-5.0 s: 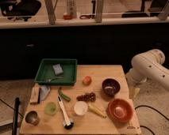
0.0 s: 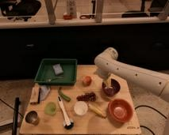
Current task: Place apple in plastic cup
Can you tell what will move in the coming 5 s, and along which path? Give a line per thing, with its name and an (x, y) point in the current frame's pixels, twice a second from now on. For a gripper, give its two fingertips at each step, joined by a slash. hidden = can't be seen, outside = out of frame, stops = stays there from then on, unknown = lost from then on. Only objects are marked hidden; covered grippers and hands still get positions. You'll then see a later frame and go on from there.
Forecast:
robot's right gripper: (108, 88)/(96, 75) (107, 86)/(94, 75) (106, 83)/(93, 73) (105, 82)/(91, 72) (104, 80)/(91, 71) (104, 80)/(90, 72) (103, 80)/(89, 72) (101, 80)/(87, 74) (100, 80)/(86, 74) (100, 81)/(86, 75) (98, 81)/(84, 75)

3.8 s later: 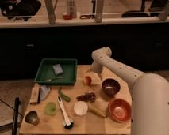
red apple: (87, 80) (87, 80) (87, 80) (87, 80) (87, 80) (87, 80) (87, 78) (84, 80) (81, 82) (77, 83) (74, 85)
robot's right gripper: (101, 80)/(87, 74) (100, 81)/(86, 75) (100, 81)/(86, 75) (97, 81)/(83, 76) (95, 84)/(81, 78) (92, 84)/(84, 81) (88, 81)/(87, 80) (87, 79)/(86, 79) (85, 77)/(84, 77) (81, 77)/(80, 77) (77, 80)/(76, 80)

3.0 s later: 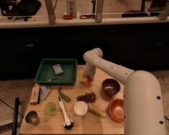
red apple: (87, 78) (84, 80) (81, 82) (77, 83) (74, 85) (71, 87) (68, 89) (66, 91) (64, 93) (62, 95) (60, 97)
robot's right gripper: (88, 81)/(87, 80) (87, 79)/(86, 79) (85, 77)/(84, 77) (81, 77)/(80, 77) (77, 80)/(76, 80) (72, 84)/(71, 84) (68, 89)/(66, 89) (62, 93)/(61, 93) (56, 96)/(55, 96) (51, 99)/(50, 99) (49, 102)/(47, 102)

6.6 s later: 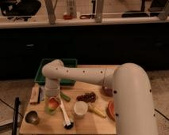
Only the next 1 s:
robot's right gripper: (51, 107)/(49, 107) (48, 107)/(47, 107) (49, 107)/(44, 107)

